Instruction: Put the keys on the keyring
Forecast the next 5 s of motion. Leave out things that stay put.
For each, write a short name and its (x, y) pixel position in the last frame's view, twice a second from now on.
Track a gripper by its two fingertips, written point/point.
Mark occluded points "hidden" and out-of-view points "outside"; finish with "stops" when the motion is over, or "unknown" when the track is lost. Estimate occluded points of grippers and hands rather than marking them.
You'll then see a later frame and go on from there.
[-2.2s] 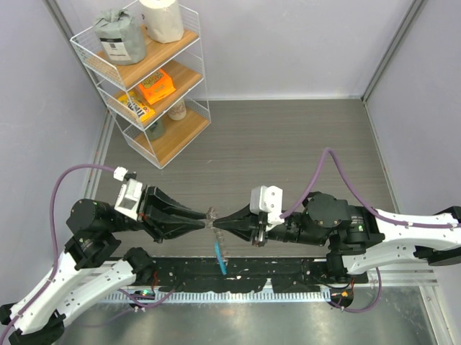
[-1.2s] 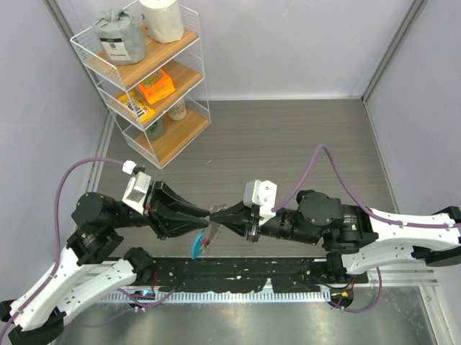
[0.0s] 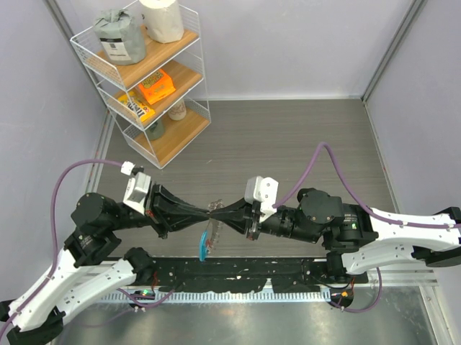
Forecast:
large keyring with blue handle: (211, 230) (211, 224) (211, 221) (211, 223) (210, 225) (210, 225) (209, 225) (208, 225) (209, 225) (213, 227) (214, 228)
key with black tag: hidden hidden hidden (263, 219) (263, 219) (263, 219) (264, 220) (265, 216) (264, 213) (254, 218) (241, 222)
robot's right gripper: (211, 214)/(211, 214) (221, 212)/(221, 209) (241, 207)/(250, 190) (258, 223)/(273, 213) (263, 223)/(278, 220) (259, 218)/(270, 216) (264, 218)/(267, 217) (267, 214)/(267, 214) (266, 202)/(266, 202) (260, 206)/(260, 205) (242, 217)/(242, 216)

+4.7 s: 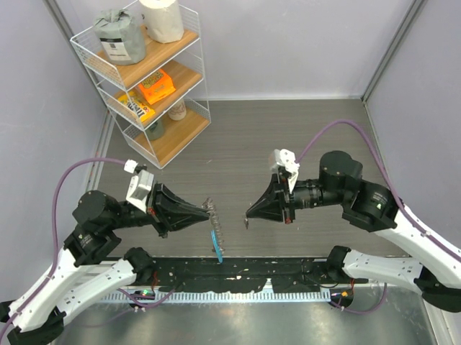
large keyring with blue handle: (215, 229) (213, 227) (208, 221) (204, 220) (204, 218) (205, 218) (203, 219) stops
key with red tag: (215, 249) (212, 247) (208, 242) (205, 240) (205, 238) (208, 237) (204, 238) (203, 238) (207, 239) (205, 240) (203, 239)
key with black tag: (246, 223) (236, 222) (222, 209) (212, 207) (208, 207) (206, 207) (205, 208) (204, 209) (204, 209) (208, 204) (227, 200)
robot's left gripper: (210, 213)/(210, 213) (210, 210)/(210, 210) (205, 204)/(205, 204) (201, 202)/(201, 202) (201, 201)/(201, 201) (201, 201)/(201, 201) (199, 203)/(199, 203) stops
robot's right gripper: (247, 214)/(247, 213) (235, 209)/(235, 209) (222, 200)/(222, 199) (212, 197)/(213, 197) (207, 199)/(207, 198) (205, 199)/(205, 198) (205, 198)/(205, 198) (204, 199)/(204, 198) (204, 197)/(204, 197) (207, 196)/(208, 196) (228, 194)/(228, 193)

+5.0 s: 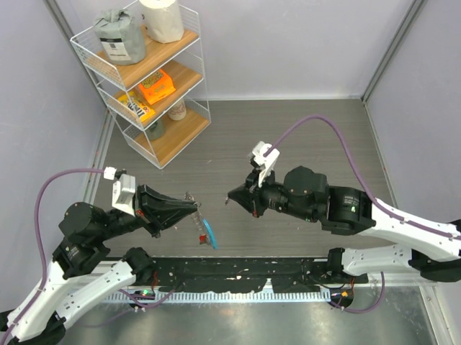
large keyring with blue handle: (201, 221) (204, 221) (205, 233) (205, 237) (205, 238) (205, 239) (220, 257) (255, 292) (274, 305) (288, 311) (285, 309)
key with red tag: (203, 239) (207, 241) (205, 253) (206, 259) (206, 259) (208, 261) (218, 272) (253, 304) (272, 314) (287, 321) (283, 318)
key with black tag: (227, 200) (243, 259) (250, 271) (252, 274) stops
robot's left gripper: (197, 205)/(197, 205) (200, 206)/(200, 206) (201, 217)/(201, 217) (199, 222)/(199, 222) (199, 222)/(199, 222) (198, 221)/(198, 221) (187, 229)/(183, 244) (192, 234)/(187, 251) (200, 232)/(194, 248) stops
robot's right gripper: (229, 194)/(229, 193) (238, 214)/(247, 202) (230, 216)/(231, 198) (212, 231)/(209, 213) (205, 228)/(203, 212) (201, 224)/(201, 223) (219, 245)/(219, 244) (259, 285)/(259, 284) (290, 303)/(289, 303) stops

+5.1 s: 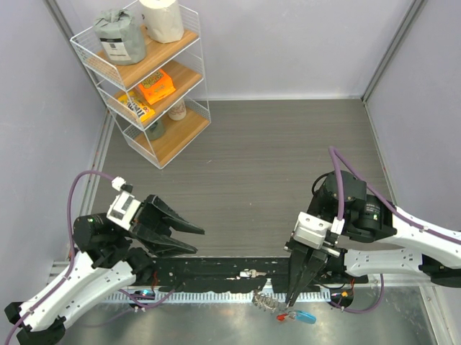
large keyring with blue handle: (283, 308) (272, 302) (272, 257) (288, 261) (284, 253) (281, 243) (278, 247) (285, 252) (296, 249) stops
key with red tag: (282, 317) (276, 318) (264, 262) (292, 280) (287, 266) (271, 251) (263, 260) (272, 270) (291, 264) (293, 264) (288, 264)
robot's left gripper: (203, 231)/(197, 247) (203, 230)/(198, 246) (227, 210)/(230, 220) (232, 257)/(236, 263) (235, 275)/(244, 273) (239, 273)/(247, 272) (235, 279)/(244, 278) (242, 277)/(251, 276) (245, 274)/(253, 273) (248, 273)/(253, 273) (252, 274)/(252, 274)
robot's right gripper: (289, 303)/(288, 303) (271, 291)/(270, 291) (274, 250)/(274, 249) (281, 246)/(281, 245) (283, 245)/(283, 244) (286, 236)/(286, 236) (291, 236)/(291, 235) (295, 237)/(295, 236) stops

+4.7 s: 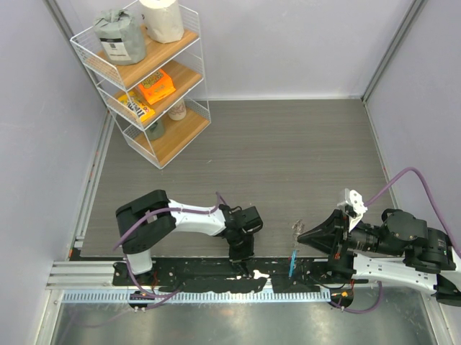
large keyring with blue handle: (295, 248) (292, 248) (289, 248) (281, 258) (262, 260) (249, 255) (242, 257) (240, 250) (239, 251) (237, 254) (236, 253)
key with red tag: (293, 265) (285, 263) (281, 263) (272, 274) (255, 271) (246, 267) (239, 274) (241, 268) (239, 267) (235, 269) (233, 270)
key with black tag: (256, 275) (256, 269) (255, 253) (248, 224) (243, 214) (241, 223) (238, 232) (233, 238) (232, 239) stops
robot's left gripper: (250, 274)/(253, 274) (252, 272)/(252, 272) (256, 248)/(256, 248) (247, 221)/(247, 221) (237, 209)/(237, 209) (239, 219)/(239, 219) (235, 229)/(235, 229) (230, 234)/(230, 234) (229, 234)/(229, 234) stops
robot's right gripper: (296, 238)/(296, 237) (297, 238)/(297, 237) (293, 237)/(293, 236) (289, 243)/(289, 243) (269, 248)/(269, 247) (252, 245)/(252, 245) (245, 238)/(245, 237) (241, 237)/(241, 236) (237, 244)/(237, 243) (237, 241)/(237, 240) (238, 237)/(238, 236)

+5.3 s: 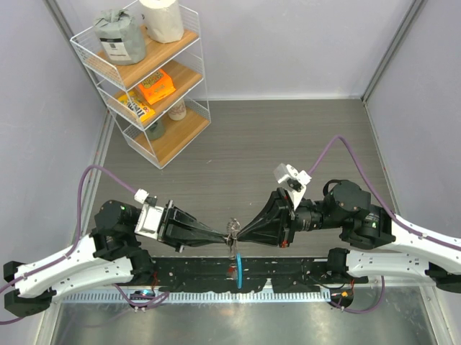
large keyring with blue handle: (235, 253) (237, 259) (234, 254) (234, 251) (236, 245) (235, 238) (234, 231) (239, 238) (241, 240) (238, 239) (234, 240)
key with red tag: (231, 271) (236, 279) (232, 268) (231, 268) (232, 260) (228, 256) (227, 252) (236, 260) (239, 262) (234, 262) (227, 263)
key with black tag: (228, 241) (229, 237) (228, 236) (228, 237) (229, 237) (231, 228) (231, 221) (233, 227) stops
robot's left gripper: (227, 238)/(227, 238) (227, 236)/(227, 236) (227, 234)/(227, 234) (227, 234)/(227, 234) (227, 236)/(227, 236) (230, 234)/(230, 234) (226, 228)/(226, 233) (205, 214)/(203, 236) (224, 214)/(221, 235) (235, 212)/(232, 233) (239, 215)/(237, 228)
robot's right gripper: (237, 235)/(237, 235) (239, 242)/(239, 241) (235, 240)/(235, 239) (235, 235)/(235, 235) (236, 232)/(236, 231) (238, 222)/(238, 221) (237, 216)/(237, 215) (243, 223)/(242, 222) (243, 224)/(243, 224) (239, 223)/(239, 223) (239, 223)/(239, 222)

